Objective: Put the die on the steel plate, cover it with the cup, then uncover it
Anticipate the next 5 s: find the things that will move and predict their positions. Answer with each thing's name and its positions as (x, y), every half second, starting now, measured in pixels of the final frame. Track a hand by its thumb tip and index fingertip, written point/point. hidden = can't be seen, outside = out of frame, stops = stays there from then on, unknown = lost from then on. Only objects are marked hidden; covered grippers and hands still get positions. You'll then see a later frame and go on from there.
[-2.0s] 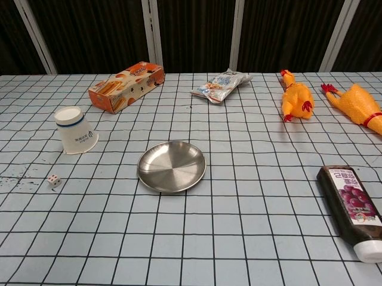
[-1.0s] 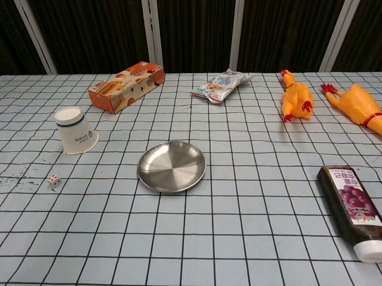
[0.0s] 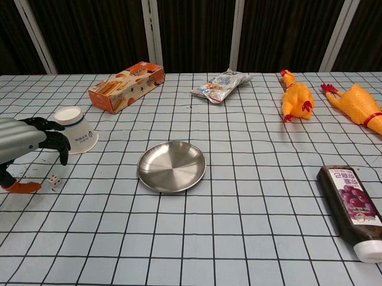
robot hand with orange thumb: (40, 187)/(64, 164) (49, 188)/(72, 166) (50, 188)/(69, 168) (51, 187)/(70, 167) (45, 186)/(65, 165) (49, 187)/(64, 171) (51, 185)/(60, 172) (50, 186)/(57, 174) (51, 187)/(55, 177) (53, 184)/(66, 166) (52, 186)/(61, 172)

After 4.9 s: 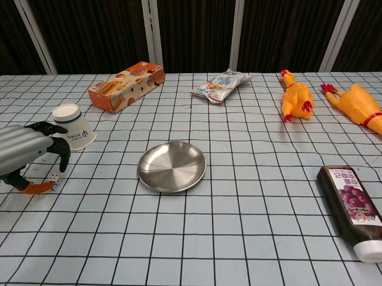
small white die: (55, 179) (54, 181) (53, 181) (63, 176) (106, 165) (158, 162) (176, 161) stops
robot hand with orange thumb: (52, 185)/(62, 171) (51, 187)/(58, 174) (52, 187)/(58, 176) (62, 183)/(68, 172) (105, 171)/(110, 160) (158, 168)/(163, 157) (171, 159)/(186, 134) (125, 120)/(142, 93) (22, 105)/(39, 60) (51, 115)/(73, 75) (47, 121)/(67, 84)

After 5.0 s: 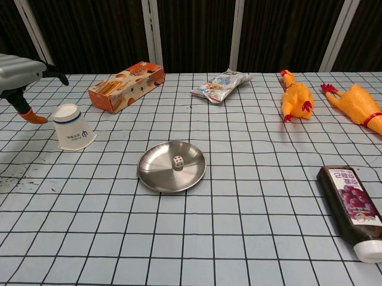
white paper cup with blue stripe: (73, 128) (73, 128) (74, 126) (76, 124) (78, 126) (79, 126) (79, 126) (79, 126) (83, 126) (87, 124) (90, 123)
robot hand with orange thumb: (47, 121)/(67, 84) (54, 129)/(73, 99) (60, 123)/(76, 100) (63, 120)/(78, 99) (61, 119)/(74, 93) (52, 99)/(61, 79) (44, 97)/(51, 79) (53, 111)/(61, 91) (66, 119)/(77, 98) (75, 120)/(86, 99) (78, 119)/(89, 99)

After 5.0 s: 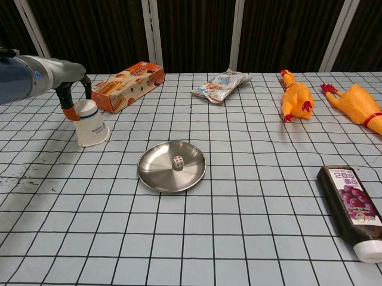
white paper cup with blue stripe: (90, 123) (90, 123) (91, 123) (111, 105) (132, 108) (163, 126) (174, 140) (175, 145) (183, 149) (189, 153) (182, 147)
round steel plate: (172, 167) (172, 167) (172, 167) (172, 167) (172, 167) (172, 167) (172, 165) (172, 165) (175, 164) (179, 163) (181, 163)
robot hand with orange thumb: (78, 119)/(89, 99) (80, 119)/(91, 99) (81, 120)/(91, 99) (100, 101)/(109, 78) (120, 102)/(133, 80) (152, 120)/(166, 98) (163, 135)/(178, 112) (168, 143)/(183, 120) (179, 147)/(193, 123) (187, 151)/(200, 126) (178, 145)/(191, 122)

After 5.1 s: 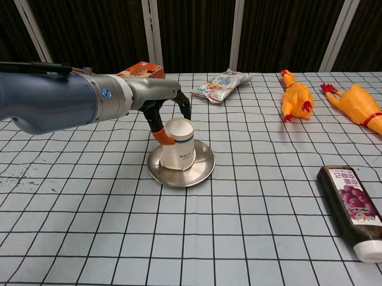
white paper cup with blue stripe: (178, 144) (175, 142) (192, 147) (189, 145) (190, 147) (178, 139) (178, 141) (192, 145) (186, 144) (174, 134) (177, 135)
round steel plate: (181, 163) (178, 160) (178, 160) (178, 160) (178, 160) (178, 160) (178, 160) (182, 159) (181, 158) (177, 155) (177, 155)
robot hand with orange thumb: (174, 142)/(188, 120) (170, 141)/(182, 117) (185, 144)/(196, 120) (180, 142)/(189, 119) (183, 143)/(190, 120) (174, 136)/(184, 113) (173, 139)/(184, 115) (189, 145)/(199, 120) (183, 146)/(192, 120) (169, 136)/(180, 111) (177, 139)/(189, 113)

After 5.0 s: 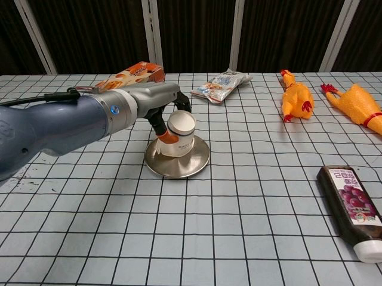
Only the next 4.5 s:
white paper cup with blue stripe: (177, 135) (177, 144) (177, 136) (164, 136) (135, 104) (74, 98) (40, 114) (35, 131) (7, 141) (1, 148)
robot hand with orange thumb: (177, 139)/(189, 113) (183, 155)/(193, 129) (183, 144)/(192, 118) (170, 141)/(174, 114) (139, 104)/(135, 77) (77, 100)/(69, 69) (43, 117)/(41, 89) (36, 135)/(37, 107) (1, 144)/(6, 113) outside

